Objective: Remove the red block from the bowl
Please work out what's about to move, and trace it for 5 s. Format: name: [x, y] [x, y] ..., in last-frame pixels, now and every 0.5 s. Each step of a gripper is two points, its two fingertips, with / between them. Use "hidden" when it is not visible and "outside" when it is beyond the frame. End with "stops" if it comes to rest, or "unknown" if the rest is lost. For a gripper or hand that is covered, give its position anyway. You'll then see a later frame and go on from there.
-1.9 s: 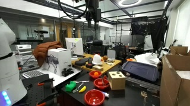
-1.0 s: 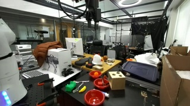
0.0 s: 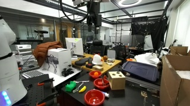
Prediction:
gripper: [97, 34]/[90, 32] [98, 48]/[92, 44] [97, 57]/[92, 53] [98, 71]/[94, 68] [101, 77]/[97, 73] [102, 81]/[99, 76] [100, 82]/[97, 77] [100, 83]/[98, 79] [100, 84]/[98, 80] stops

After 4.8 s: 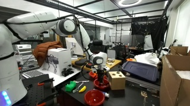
red block: [101, 83] [101, 83] [101, 83] [101, 80] [98, 77] [91, 73] [83, 73] [78, 76] [79, 80] [83, 81] [84, 80]
gripper: [100, 85]/[98, 81] [101, 85]/[99, 81] [100, 87]/[99, 84] [101, 86]/[100, 83] [99, 79]/[98, 77] [91, 75]/[89, 72] [85, 75]/[82, 73] [80, 78]/[77, 76] [81, 82]/[78, 80] [85, 82]/[82, 80] [86, 82]/[83, 80]

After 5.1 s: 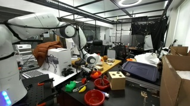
red block: [84, 80] [81, 82] stops
gripper: [85, 83]/[83, 80] [82, 85]/[80, 82] [81, 85]/[79, 82] [81, 84]/[79, 81] [82, 84]/[80, 81] [84, 84]/[79, 80] [85, 81]/[81, 77] [89, 73]/[84, 70] [93, 69]/[88, 65] [96, 62]/[91, 59] [99, 55]/[93, 52]

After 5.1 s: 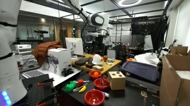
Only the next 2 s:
gripper: [99, 54]/[93, 51] [98, 50]/[92, 48] [99, 44]/[92, 42] [99, 41]/[92, 39] [98, 43]/[91, 42]

